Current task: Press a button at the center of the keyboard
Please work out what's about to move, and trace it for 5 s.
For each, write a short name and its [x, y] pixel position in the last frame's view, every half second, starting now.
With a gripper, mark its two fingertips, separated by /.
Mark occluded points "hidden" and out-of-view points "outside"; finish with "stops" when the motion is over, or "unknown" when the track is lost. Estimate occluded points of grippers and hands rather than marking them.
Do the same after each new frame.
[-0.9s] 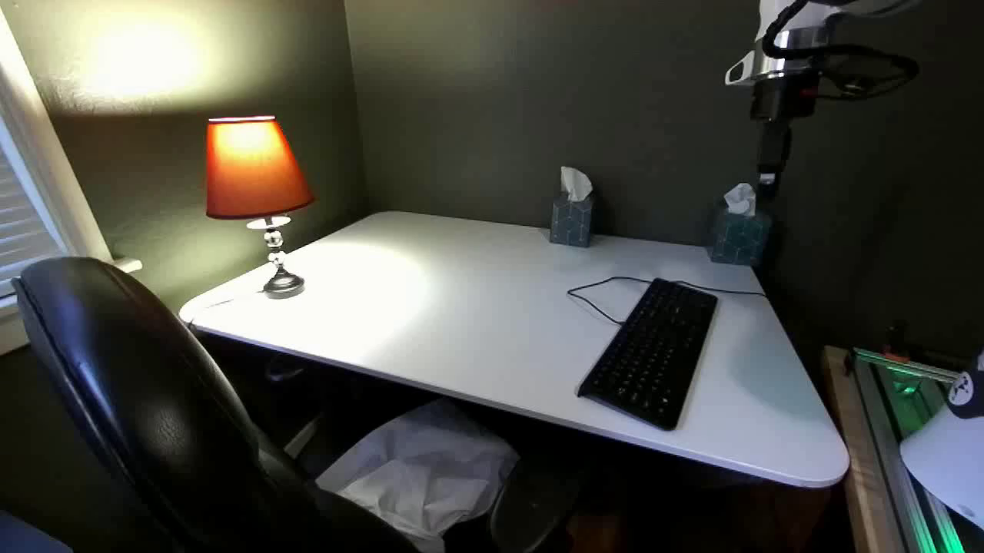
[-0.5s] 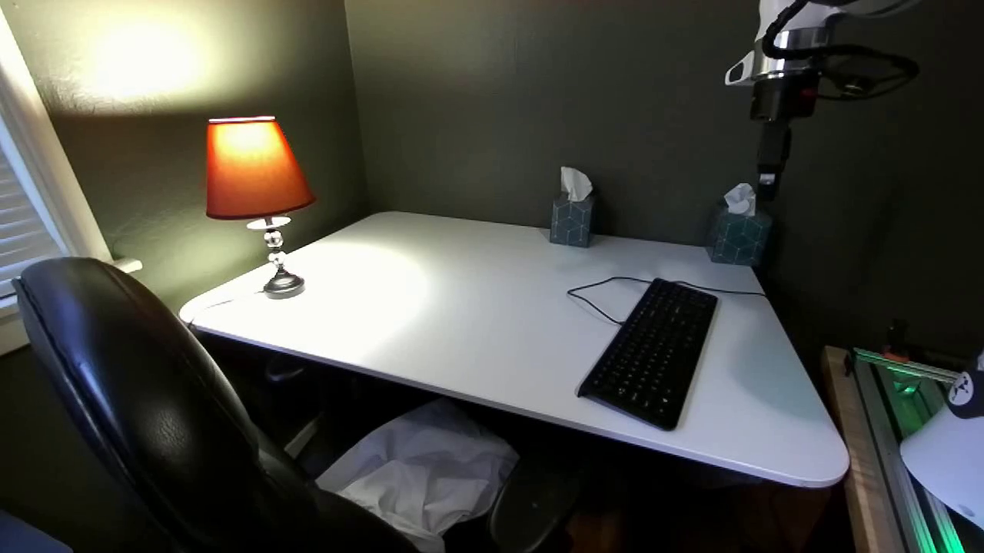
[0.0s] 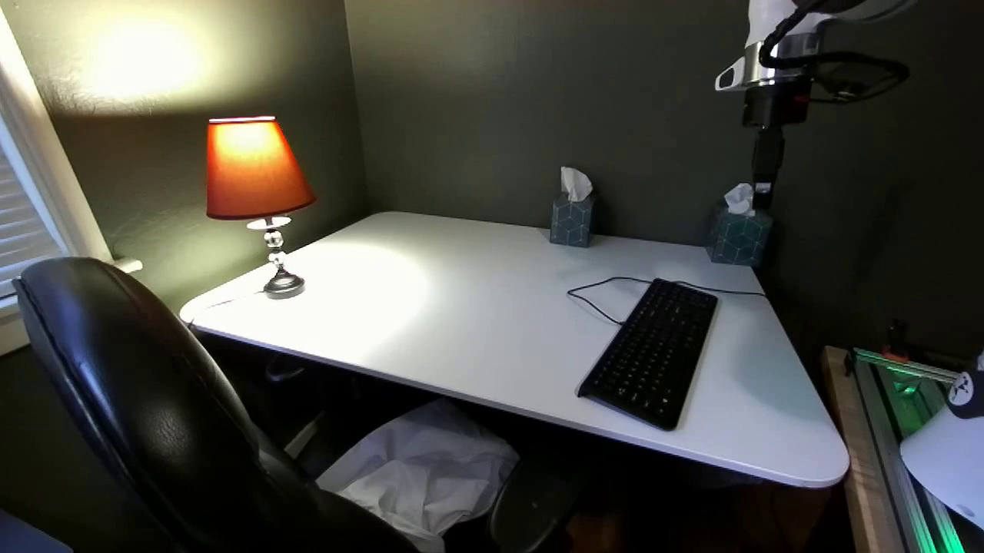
gripper: [763, 203]/[761, 211] [740, 231]/[743, 249] [724, 266]/[728, 287] [724, 273]/[727, 294] [716, 297]/[713, 310] [692, 315]/[691, 318] [678, 327]/[678, 328] [672, 334]/[672, 335] [666, 338]/[666, 338] [660, 344]/[660, 344] [659, 344]/[659, 345]

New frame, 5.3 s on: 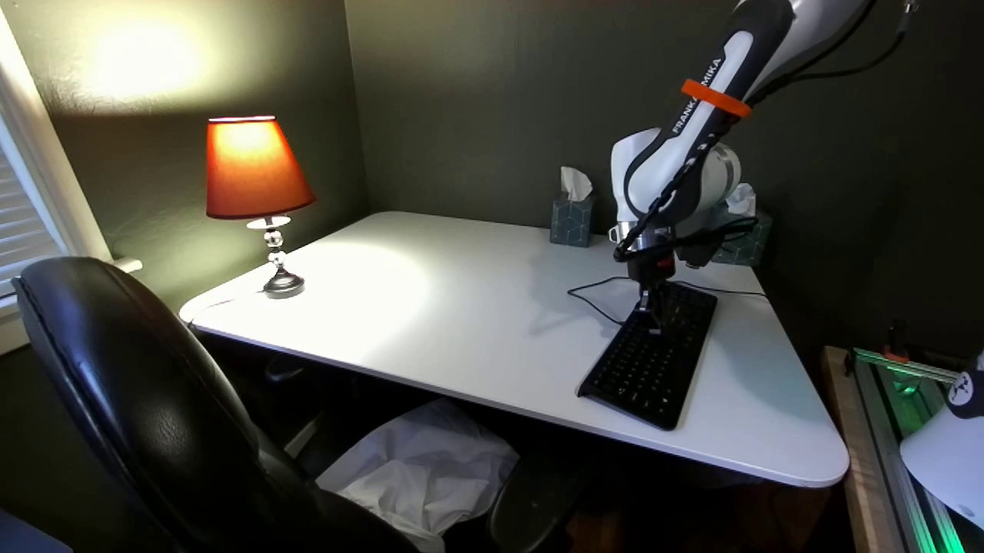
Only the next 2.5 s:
gripper: [660, 345]/[659, 345] [660, 344]/[659, 345] [660, 344]/[660, 344] [660, 341]/[660, 341] [658, 329]/[656, 331] [664, 309]/[653, 322]

